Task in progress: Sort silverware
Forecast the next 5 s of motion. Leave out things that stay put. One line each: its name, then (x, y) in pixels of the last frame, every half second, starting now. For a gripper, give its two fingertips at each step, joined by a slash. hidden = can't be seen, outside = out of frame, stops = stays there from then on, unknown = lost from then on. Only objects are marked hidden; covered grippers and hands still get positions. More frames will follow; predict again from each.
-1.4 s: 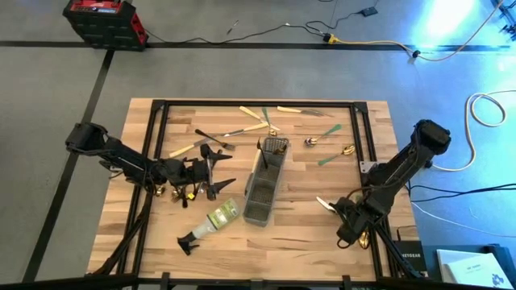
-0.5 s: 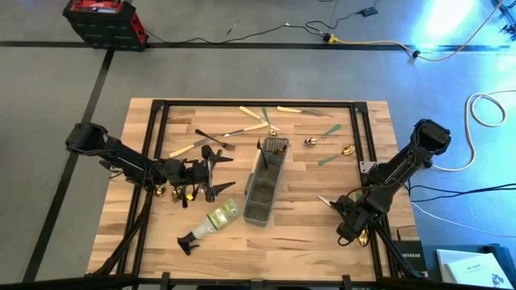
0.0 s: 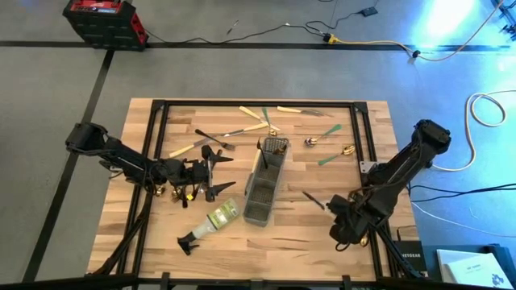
cream-handled knife: (321, 206) (298, 200) (274, 193) (257, 189) (254, 187) (254, 186) (254, 186) (254, 186) (254, 186) (254, 187) (256, 192)
robot's left gripper: (234, 161)/(236, 182) (235, 165)/(235, 186) (237, 163)/(237, 185) (245, 170)/(242, 192) (257, 174)/(252, 196) (265, 175)/(260, 197) (269, 176)/(265, 198) (269, 175)/(265, 197) (269, 175)/(265, 197) (268, 169)/(266, 192) (254, 175)/(255, 199)
robot's right gripper: (336, 221)/(337, 219) (305, 228)/(305, 224) (270, 198)/(270, 194) (255, 193)/(255, 190) (255, 190)/(255, 187) (255, 190)/(255, 187) (255, 190)/(255, 186) (255, 188)/(255, 181) (255, 187)/(256, 180) (252, 191)/(253, 183) (266, 196)/(267, 188)

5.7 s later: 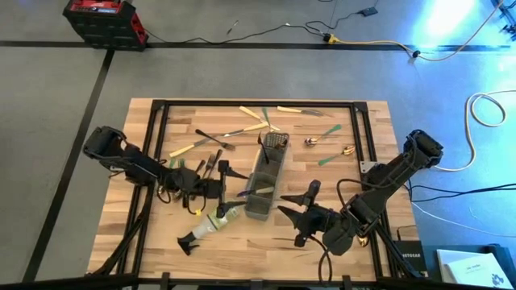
cream-handled knife: (256, 192) (257, 185) stops
robot's left gripper: (250, 180)/(248, 202) (253, 162)/(254, 184) (254, 144)/(258, 165) (250, 145)/(253, 168) (239, 156)/(239, 179) (238, 166)/(235, 188) (238, 166)/(235, 188) (239, 167)/(235, 189) (238, 167)/(235, 189) (237, 166)/(234, 188) (240, 171)/(235, 194)
robot's right gripper: (278, 206)/(280, 198) (279, 205)/(281, 197) (279, 205)/(281, 197) (286, 193)/(289, 185) (321, 155)/(326, 150) (323, 142)/(323, 137) (321, 140)/(320, 136) (321, 140)/(320, 136) (325, 144)/(325, 144) (326, 167)/(326, 167) (293, 198)/(293, 198)

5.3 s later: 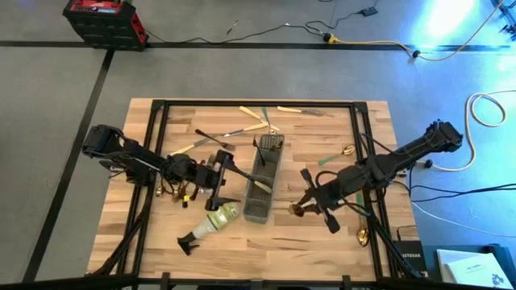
green-handled gold spoon: (300, 206) (299, 206) (291, 194) (291, 194) (291, 194) (291, 194) (291, 193) (289, 191) (283, 181) (277, 141) (272, 101)
robot's left gripper: (247, 178)/(240, 201) (259, 186)/(250, 210) (273, 183)/(261, 207) (284, 187)/(270, 209) (295, 190)/(280, 211) (296, 191)/(285, 207) (291, 199)/(288, 203) (289, 201)/(289, 201) (282, 196)/(282, 196) (279, 149)/(279, 149) (279, 91)/(279, 91)
robot's right gripper: (290, 212)/(290, 212) (286, 210)/(286, 210) (281, 197)/(281, 197) (281, 196)/(281, 196) (281, 196)/(281, 196) (281, 195)/(281, 195) (281, 195)/(280, 195) (282, 192)/(280, 188) (298, 176)/(297, 166) (292, 181)/(292, 175) (303, 198)/(303, 193)

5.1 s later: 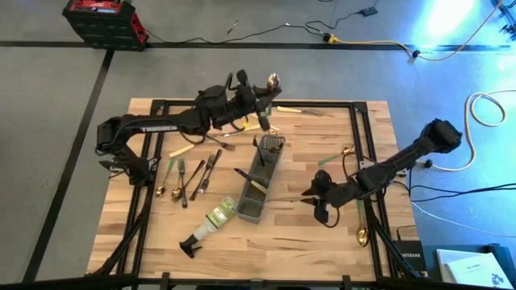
green-handled gold spoon: (271, 93) (284, 108) (284, 122) (278, 131) (277, 133) (276, 134) (276, 139) stops
robot's left gripper: (280, 88)/(280, 88) (296, 106)/(296, 106) (292, 114)/(292, 114) (284, 122)/(284, 122) (282, 124)/(282, 124) (283, 126)/(283, 126) (281, 126)/(285, 130) (281, 126)/(286, 131) (280, 125)/(285, 131) (260, 108)/(266, 113) (203, 120)/(207, 126)
robot's right gripper: (301, 201)/(302, 196) (297, 198)/(298, 193) (294, 205)/(295, 200) (293, 205)/(294, 200) (293, 205)/(294, 200) (293, 205)/(293, 201) (293, 207)/(293, 202) (293, 207)/(293, 202) (293, 207)/(293, 202) (293, 206)/(293, 202) (287, 200)/(287, 195)

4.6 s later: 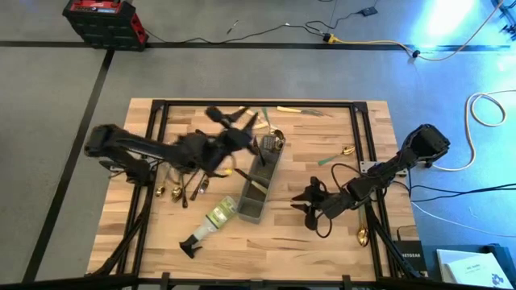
green-handled gold spoon: (338, 155) (338, 155) (338, 155) hidden hidden (338, 155) (336, 158) (333, 163) (310, 179) (281, 189) (269, 181)
robot's left gripper: (249, 106)/(256, 112) (201, 125)/(205, 131) (204, 131)/(208, 135) (219, 147)/(220, 154) (215, 155)/(215, 161) (215, 161)/(215, 168) (215, 161)/(215, 167) (215, 159)/(214, 166) (212, 164)/(212, 172) (216, 170)/(217, 186) (237, 179)/(237, 199)
robot's right gripper: (290, 205)/(291, 200) (287, 200)/(287, 195) (287, 200)/(288, 195) (314, 176)/(316, 171) (335, 158)/(334, 155) (337, 155)/(337, 152) (342, 157)/(341, 154) (334, 165)/(334, 165) (310, 183)/(310, 183) (278, 191)/(278, 191) (262, 182)/(262, 182)

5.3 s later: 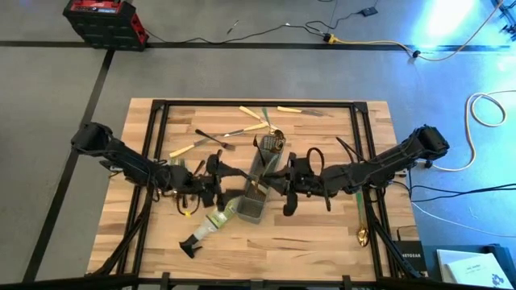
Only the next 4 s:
green-handled gold spoon: (263, 176) (260, 177) (258, 177) (257, 175) (255, 170) stops
robot's left gripper: (244, 175)/(247, 191) (241, 186)/(245, 183) (246, 180)/(249, 173) (254, 169)/(252, 162) (256, 172)/(253, 166) (257, 173)/(255, 167) (257, 171)/(255, 167) (259, 169)/(257, 166) (259, 163)/(259, 163)
robot's right gripper: (260, 179)/(260, 179) (261, 183)/(261, 183) (253, 177)/(253, 177) (255, 182)/(255, 182) (254, 173)/(254, 173) stops

